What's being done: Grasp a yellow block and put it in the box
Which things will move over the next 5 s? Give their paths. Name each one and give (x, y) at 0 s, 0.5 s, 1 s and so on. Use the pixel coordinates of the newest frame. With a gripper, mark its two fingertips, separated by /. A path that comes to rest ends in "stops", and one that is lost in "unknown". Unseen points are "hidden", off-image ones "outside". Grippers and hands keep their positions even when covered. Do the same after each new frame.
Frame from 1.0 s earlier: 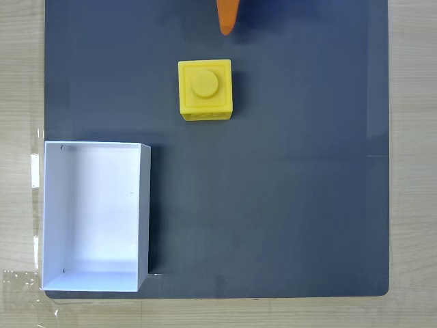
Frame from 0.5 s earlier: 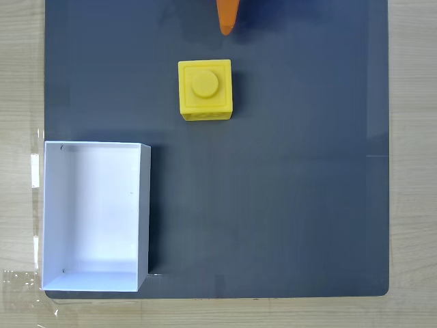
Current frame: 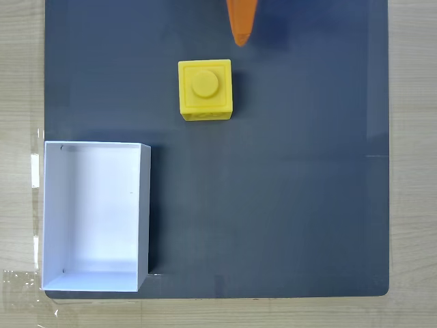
yellow block: (206, 90) (206, 90) (206, 90) (205, 89) (202, 85) (158, 170) (96, 204) (75, 213) (83, 216) (92, 219) (95, 221)
gripper: (238, 44)/(238, 44) (224, 34)/(229, 54) (206, 36)/(215, 100) (207, 59)/(215, 117) (206, 65)/(211, 94) (190, 145)/(190, 180) (75, 198)/(54, 229) (104, 188)/(89, 215) (104, 189)/(82, 242) (92, 202)/(62, 270) (190, 60)/(190, 61)

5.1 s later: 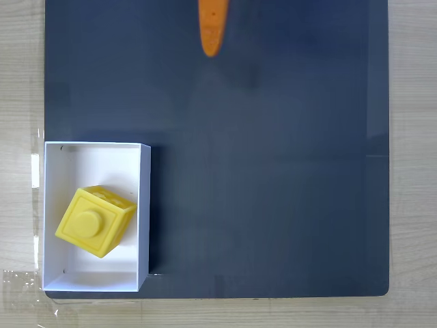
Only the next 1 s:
gripper: (209, 53)/(210, 54) (216, 35)/(217, 37) (215, 35)/(216, 37)

